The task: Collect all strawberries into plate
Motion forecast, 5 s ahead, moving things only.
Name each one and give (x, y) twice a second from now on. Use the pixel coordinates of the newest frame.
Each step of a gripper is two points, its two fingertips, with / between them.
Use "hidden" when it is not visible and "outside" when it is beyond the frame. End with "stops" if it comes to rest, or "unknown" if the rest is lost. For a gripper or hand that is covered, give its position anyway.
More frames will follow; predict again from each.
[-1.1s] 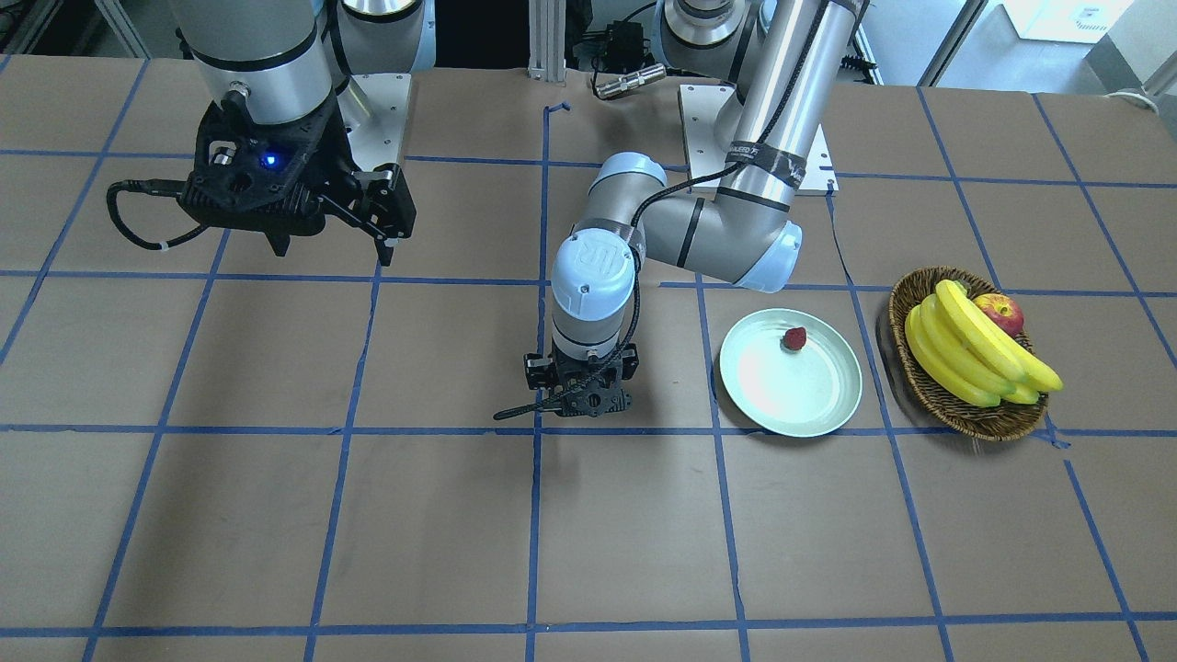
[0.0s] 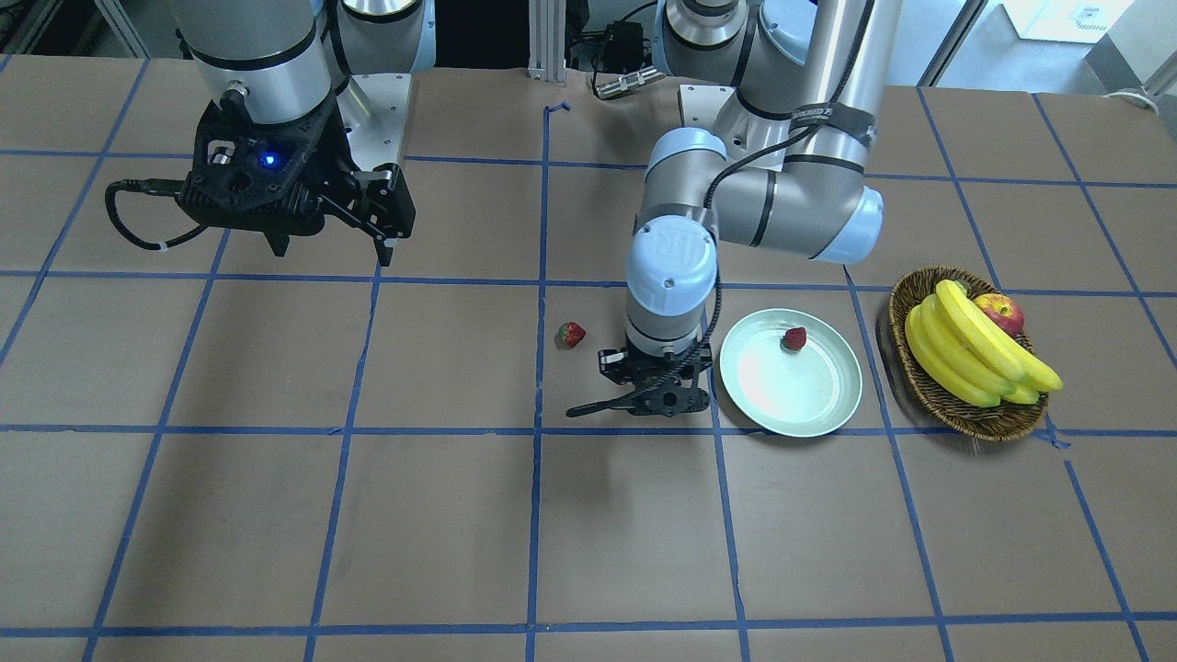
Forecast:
red strawberry: hidden hidden (758, 362) (749, 372) (741, 381) stops
robot's left gripper: (662, 384)/(640, 386) (758, 358)/(736, 358) (781, 343)/(751, 342) (728, 347)/(666, 350) (611, 344)/(550, 350) (594, 339)/(536, 346) (592, 337)/(548, 343) (584, 336)/(559, 339) (604, 339)/(578, 342) (708, 348)/(680, 351) (799, 357)/(772, 359)

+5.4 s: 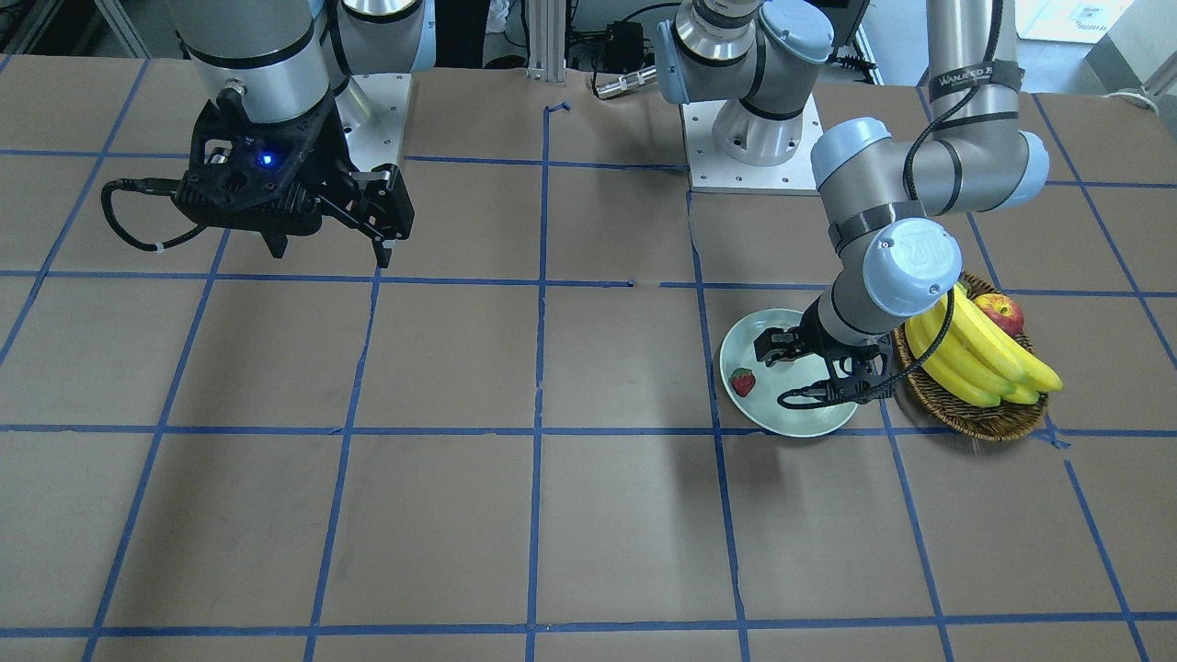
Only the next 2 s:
robot's left gripper: (825, 356)/(772, 361) (853, 342)/(781, 346) (813, 298)/(725, 299) (762, 280)/(669, 276) (767, 286)/(673, 284)

